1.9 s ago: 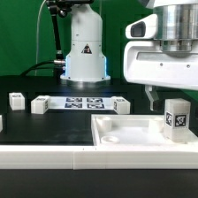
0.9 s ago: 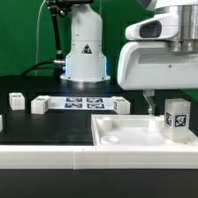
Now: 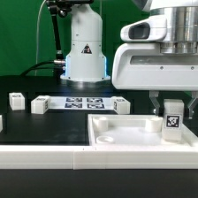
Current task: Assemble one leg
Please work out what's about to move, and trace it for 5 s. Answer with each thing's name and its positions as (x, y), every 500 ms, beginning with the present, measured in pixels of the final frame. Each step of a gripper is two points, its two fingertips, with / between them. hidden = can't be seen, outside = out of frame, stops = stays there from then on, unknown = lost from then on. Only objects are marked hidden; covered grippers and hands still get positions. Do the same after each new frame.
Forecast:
white table leg with tags: (173, 121) (173, 121) (176, 121) (176, 122) (177, 122) (177, 122) (177, 122) (178, 122) (178, 122) (178, 122) (177, 122)
white square tabletop: (140, 134) (141, 134) (144, 134) stops
gripper: (165, 117)/(183, 117) (164, 117)/(181, 119) (167, 116)/(179, 120) (166, 115)/(179, 120) (159, 113)/(195, 120) (160, 114)/outside (164, 114)/outside (170, 115)/(193, 115) (172, 115)/(190, 115) (170, 116)/(188, 118) (169, 115)/(184, 119)

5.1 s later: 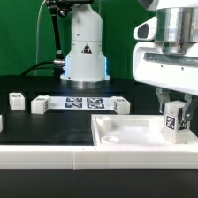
gripper: (170, 115)/(183, 119) (170, 114)/(178, 119) (165, 112)/(187, 121) (160, 113)/(196, 120) (162, 115)/outside (160, 116)/outside (169, 117)/(188, 117) (170, 116)/(188, 118) (171, 116)/(186, 119) (173, 115)/(184, 120) (165, 113)/(191, 122)

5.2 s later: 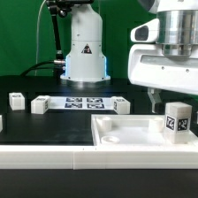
gripper: (162, 114)/(196, 121) (163, 115)/outside (165, 116)/outside (159, 118)/(192, 116) (163, 118)/(183, 117) (164, 119)/(180, 118) (168, 117)/(186, 120) (172, 117)/(186, 121) (174, 116)/(185, 121) (163, 115)/(196, 123) (162, 117)/outside

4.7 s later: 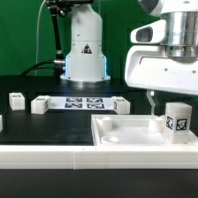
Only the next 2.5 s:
white table leg with tags: (178, 123) (178, 123) (178, 123) (178, 123) (174, 123) (168, 123)
white square tabletop: (144, 134) (144, 134) (144, 134) (144, 134) (140, 133) (133, 131)
gripper: (161, 116)/outside (162, 117)/outside (162, 117)/outside (171, 117)/(189, 118) (170, 117)/(188, 119) (156, 115)/(173, 119)

